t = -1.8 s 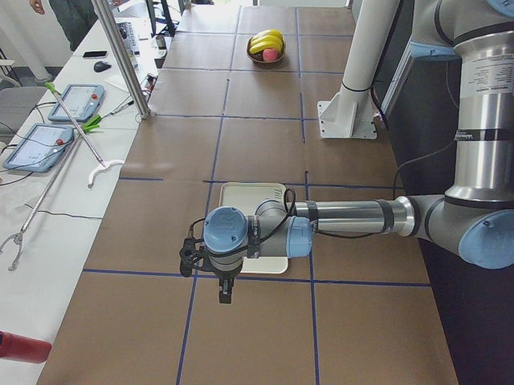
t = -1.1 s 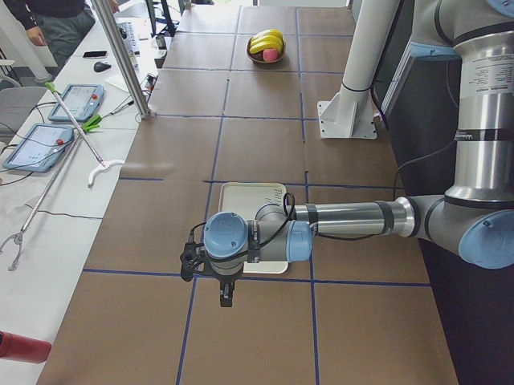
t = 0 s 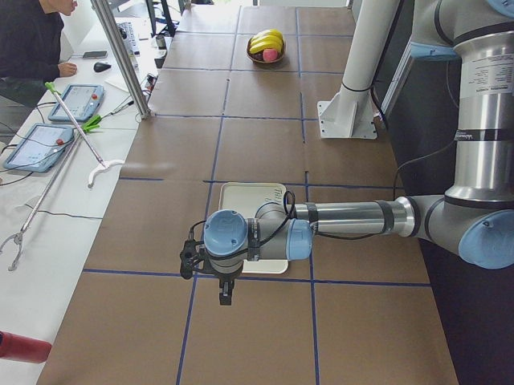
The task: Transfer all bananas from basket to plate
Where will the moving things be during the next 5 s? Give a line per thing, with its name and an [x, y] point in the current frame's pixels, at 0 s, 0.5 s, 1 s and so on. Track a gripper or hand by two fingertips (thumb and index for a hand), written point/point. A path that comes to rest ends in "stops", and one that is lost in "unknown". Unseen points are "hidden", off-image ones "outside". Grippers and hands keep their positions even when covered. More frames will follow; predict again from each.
hand on the left: outside outside outside outside outside outside outside outside outside [43, 31]/[39, 33] [26, 21]/[24, 16]
hand on the right: [73, 64]/[77, 67] [70, 64]/[75, 67] [68, 63]/[73, 66] [85, 54]/[90, 58] [92, 50]/[97, 55] [91, 50]/[96, 55] [91, 51]/[95, 56] [95, 52]/[99, 56] [101, 52]/[108, 55] stops
robot's right gripper: outside outside outside [262, 6]/[261, 2] [268, 20]/[267, 15] [270, 28]/[268, 23] [272, 32]/[270, 27] stops

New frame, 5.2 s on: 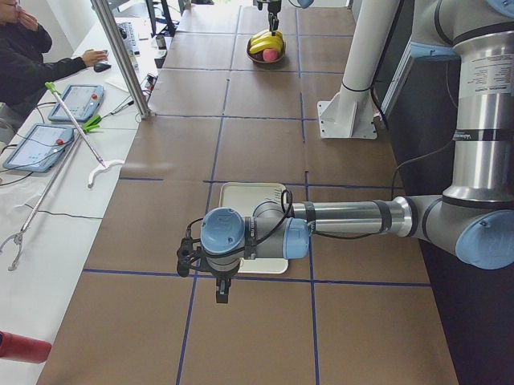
large yellow banana: [267, 34] [267, 34] [267, 34] [267, 34] [267, 34] [267, 34] [265, 32] [262, 28] [256, 24] [253, 32] [255, 50]
hand on the left: [18, 17]/[18, 9] [20, 16]/[18, 12] [21, 15]/[19, 15] [26, 17]/[23, 20] [44, 29]/[44, 30] [62, 41]/[64, 41] [74, 49]/[77, 47] outside outside outside outside
robot's left gripper: [224, 293]/[227, 262] [224, 294]/[227, 262] [224, 294]/[227, 262] [224, 294]/[227, 262] [224, 294]/[227, 262] [224, 293]/[227, 261] [224, 292]/[227, 260] [223, 291]/[226, 260] [220, 286]/[224, 255] [204, 249]/[207, 219] [202, 181]/[201, 155]
robot's right gripper: [274, 34]/[271, 30] [271, 36]/[269, 32] [271, 37]/[269, 33] [271, 37]/[269, 33] [271, 38]/[270, 35] [272, 39]/[270, 35] [272, 39]/[270, 36] [270, 33]/[268, 31] [262, 20]/[260, 18] [246, 21]/[246, 21] [246, 43]/[247, 44]

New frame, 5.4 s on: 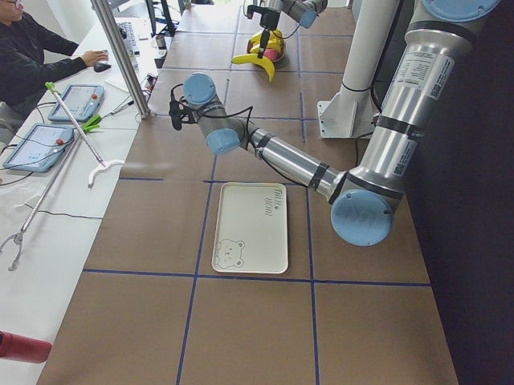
large yellow banana: [256, 63] hidden hidden hidden hidden hidden hidden hidden [244, 233] [243, 242] [243, 250]
robot's left gripper: [211, 140]/[208, 116] [232, 98]/[227, 76] [254, 82]/[251, 61] [262, 78]/[259, 59] [258, 75]/[257, 67] [248, 81]/[246, 73] [229, 138]/[227, 130] [232, 212]/[230, 204] [232, 238]/[230, 230] [232, 252]/[231, 238] [228, 233]/[228, 211]
robot's right gripper: [260, 58]/[260, 59] [274, 69]/[273, 71] [276, 70]/[275, 72] [277, 70]/[276, 71] [278, 66]/[276, 69] [278, 62]/[276, 67] [271, 58]/[270, 63] [259, 53]/[260, 53] [253, 45]/[253, 42] [252, 44]/[251, 41] [250, 37]/[250, 33]

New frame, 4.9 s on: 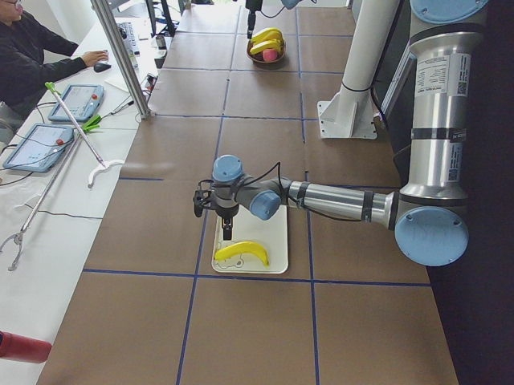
slender yellow banana: [266, 46] [266, 46] [266, 46] [266, 46] [266, 46] [266, 46] [265, 45] [263, 36] [257, 25] [248, 25] hidden
robot's left gripper: [228, 239]/[228, 217] [230, 190]/[229, 170] [237, 171]/[235, 152] [241, 165]/[239, 147] [241, 164]/[239, 146] [241, 164]/[239, 146] [241, 163]/[239, 145] [241, 163]/[239, 145] [241, 156]/[239, 138] [243, 123]/[240, 104] [244, 96]/[240, 75]
robot's right gripper: [250, 39]/[249, 35] [257, 31]/[255, 26] [266, 32]/[262, 25] [272, 43]/[267, 36] [274, 45]/[269, 38] [274, 45]/[270, 38] [274, 45]/[272, 41] [270, 35]/[269, 32] [267, 22]/[265, 21] [256, 29]/[255, 28] [269, 56]/[268, 57]

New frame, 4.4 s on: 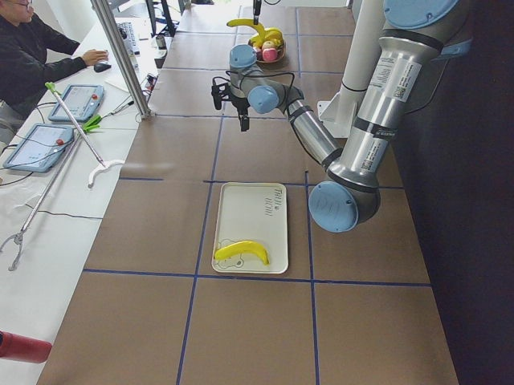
slender yellow banana: [248, 25] hidden hidden hidden hidden hidden hidden hidden [252, 204] [249, 213] [246, 225]
robot's left gripper: [244, 131]/[240, 113] [241, 103]/[238, 82] [251, 84]/[248, 62] [257, 76]/[254, 55] [264, 74]/[262, 57] [264, 69]/[263, 62] [252, 84]/[251, 78] [232, 148]/[231, 142] [243, 202]/[241, 196] [239, 223]/[237, 217] [233, 215]/[228, 199]
robot's right gripper: [256, 24]/[256, 23] [264, 50]/[264, 51] [278, 65]/[277, 66] [280, 68]/[279, 68] [281, 67]/[279, 68] [281, 65]/[279, 66] [282, 58]/[278, 60] [265, 46]/[265, 46] [258, 43]/[259, 40] [257, 43]/[258, 39] [255, 40]/[256, 36]

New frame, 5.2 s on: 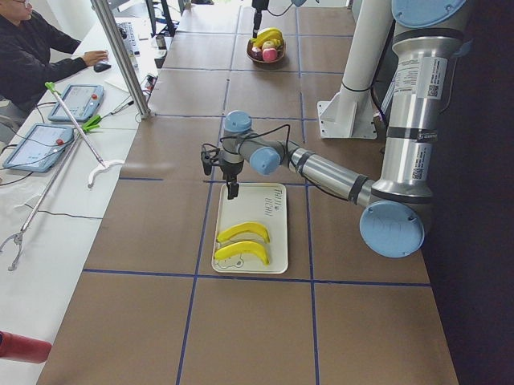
robot's left gripper: [231, 199]/[226, 181] [233, 155]/[227, 136] [245, 135]/[239, 117] [249, 129]/[243, 111] stops
robot's right gripper: [255, 37]/[255, 33] [262, 24]/[259, 17] [271, 17]/[267, 10] [274, 19]/[271, 13] [274, 23]/[274, 18] [273, 25]/[273, 20] [272, 26]/[272, 21] [272, 27]/[272, 22] [273, 28]/[272, 23] stops

